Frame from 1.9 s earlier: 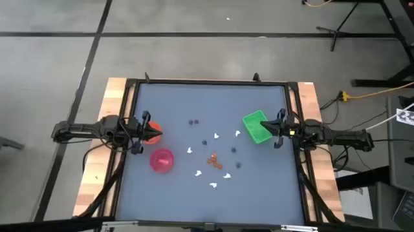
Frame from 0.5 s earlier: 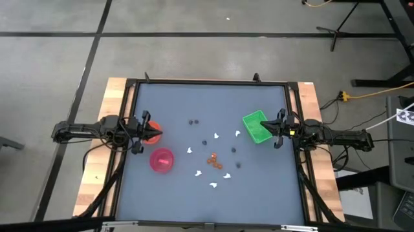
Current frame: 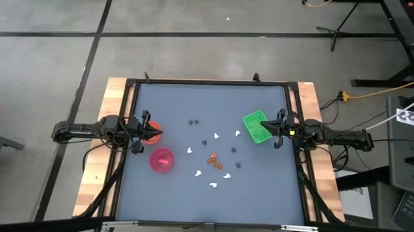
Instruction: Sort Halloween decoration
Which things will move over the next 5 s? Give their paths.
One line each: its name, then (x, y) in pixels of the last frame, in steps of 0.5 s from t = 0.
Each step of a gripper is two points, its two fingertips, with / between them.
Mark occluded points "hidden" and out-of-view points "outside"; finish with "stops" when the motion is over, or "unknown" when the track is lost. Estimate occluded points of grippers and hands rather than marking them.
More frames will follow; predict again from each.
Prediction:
robot's right gripper: (261, 123)/(261, 123) (260, 125)/(261, 121) (261, 127)/(262, 120) (264, 123)/(264, 115) (246, 127)/(247, 118) (236, 132)/(235, 123) (236, 131)/(234, 123) (237, 135)/(235, 128) (238, 136)/(236, 129) stops

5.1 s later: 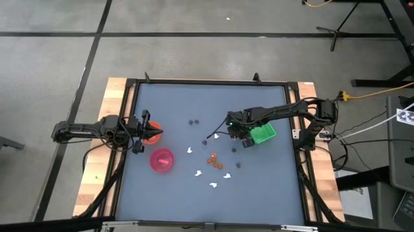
robot's left gripper: (162, 132)/(162, 132) (162, 132)/(162, 132) (162, 132)/(162, 132) (162, 132)/(162, 132) (162, 132)/(162, 132) (162, 132)/(162, 132) (162, 131)/(162, 131) (154, 123)/(154, 123) (158, 110)/(157, 114) (177, 106)/(179, 110) (195, 107)/(197, 111)
robot's right gripper: (238, 135)/(237, 132) (238, 134)/(238, 132) (233, 131)/(232, 129) (237, 124)/(236, 122) (254, 126)/(254, 124) (259, 127)/(258, 125) (259, 127)/(257, 121) (259, 127)/(258, 120) (256, 120)/(256, 113) (254, 120)/(254, 113) (256, 124)/(257, 117)

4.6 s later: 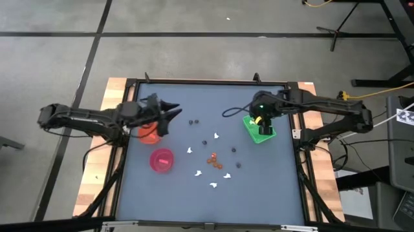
robot's left gripper: (182, 106)/(184, 110) (197, 108)/(199, 112) (195, 115)/(197, 119) (193, 122)/(195, 125) (193, 122)/(195, 125) (191, 123)/(193, 126) (191, 124)/(192, 126) (191, 124)/(192, 126) (191, 124)/(192, 126) (191, 123)/(192, 125) (184, 122)/(185, 124)
robot's right gripper: (254, 120)/(254, 113) (255, 125)/(256, 118) (245, 126)/(246, 119) stops

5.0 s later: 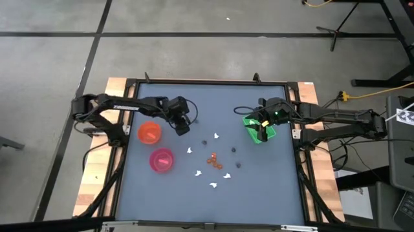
robot's left gripper: (184, 122)/(185, 124) (161, 131)/(162, 133) (152, 133)/(153, 135) (151, 133)/(153, 135) (150, 132)/(154, 137) (153, 132)/(157, 137) (162, 135)/(167, 140) (189, 133)/(192, 138) (201, 138)/(202, 145) (212, 154)/(212, 162) (211, 157)/(211, 165)

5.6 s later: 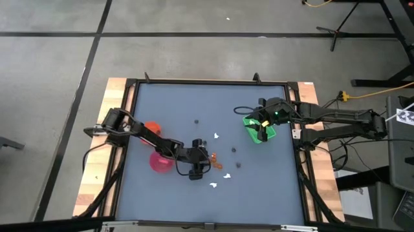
small orange pumpkin: (209, 161) (209, 161) (210, 161) (210, 160) (208, 157) (199, 151) (186, 146) hidden hidden hidden hidden
robot's left gripper: (210, 158)/(210, 165) (210, 159)/(210, 164) (210, 160)/(210, 163) (210, 160)/(210, 163) (211, 157)/(211, 161) (201, 149)/(201, 153) (176, 145)/(177, 148) (159, 155)/(159, 159) (155, 155)/(156, 158) (158, 155)/(158, 159) (160, 155)/(161, 158)

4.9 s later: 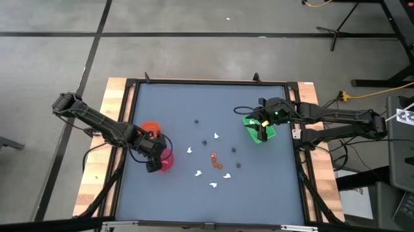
robot's left gripper: (160, 155)/(161, 159) (160, 153)/(162, 159) (165, 147)/(168, 154) stops
robot's right gripper: (245, 126)/(246, 119) (245, 127)/(245, 120) (234, 126)/(235, 120) (222, 135)/(223, 128) (216, 138)/(218, 131) (217, 138)/(218, 131) (215, 138)/(217, 131) (215, 137)/(218, 131) (215, 140)/(217, 134) stops

